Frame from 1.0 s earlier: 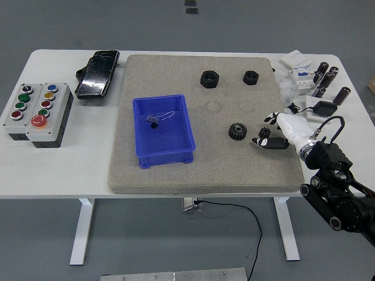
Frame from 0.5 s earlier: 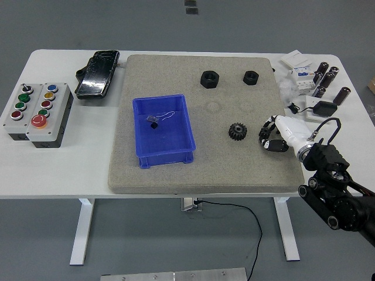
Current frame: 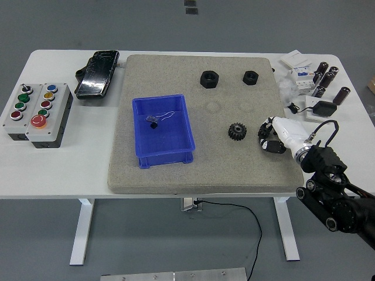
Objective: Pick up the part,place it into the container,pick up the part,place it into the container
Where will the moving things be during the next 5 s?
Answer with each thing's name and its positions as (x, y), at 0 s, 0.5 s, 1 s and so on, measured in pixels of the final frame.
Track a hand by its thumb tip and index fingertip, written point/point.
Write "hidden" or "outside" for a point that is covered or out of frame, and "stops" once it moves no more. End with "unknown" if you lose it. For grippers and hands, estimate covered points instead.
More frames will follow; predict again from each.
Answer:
small black gear: (264, 133) (218, 118) (171, 124) (159, 146) (156, 149) (156, 149) (156, 149) (154, 149) stops
large black gear: (237, 131) (237, 131) hidden (237, 131) hidden (237, 131) (237, 131) (235, 130) (220, 120) (182, 118) (161, 129)
white and black robot hand: (260, 139)/(262, 126) (218, 126)/(216, 112) (173, 130)/(169, 109) (169, 135)/(166, 106) (189, 128)/(191, 100) (218, 139)/(224, 116) (228, 142)/(236, 122) (229, 140)/(234, 121) (216, 130)/(219, 111) (181, 130)/(179, 107) (160, 140)/(157, 116)

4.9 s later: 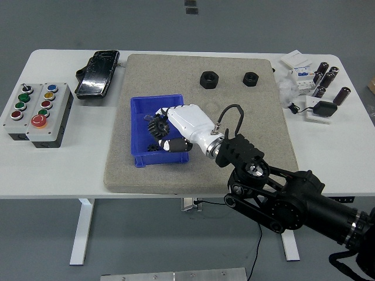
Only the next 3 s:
large black gear: (158, 128) (174, 132) (174, 136) (168, 142) (165, 145) stops
white and black robot hand: (159, 140)/(156, 116) (163, 140)/(163, 118) (172, 122)/(176, 101) (231, 106)/(241, 91) (250, 126)/(260, 112) (251, 122)/(260, 110) (294, 117)/(285, 98)

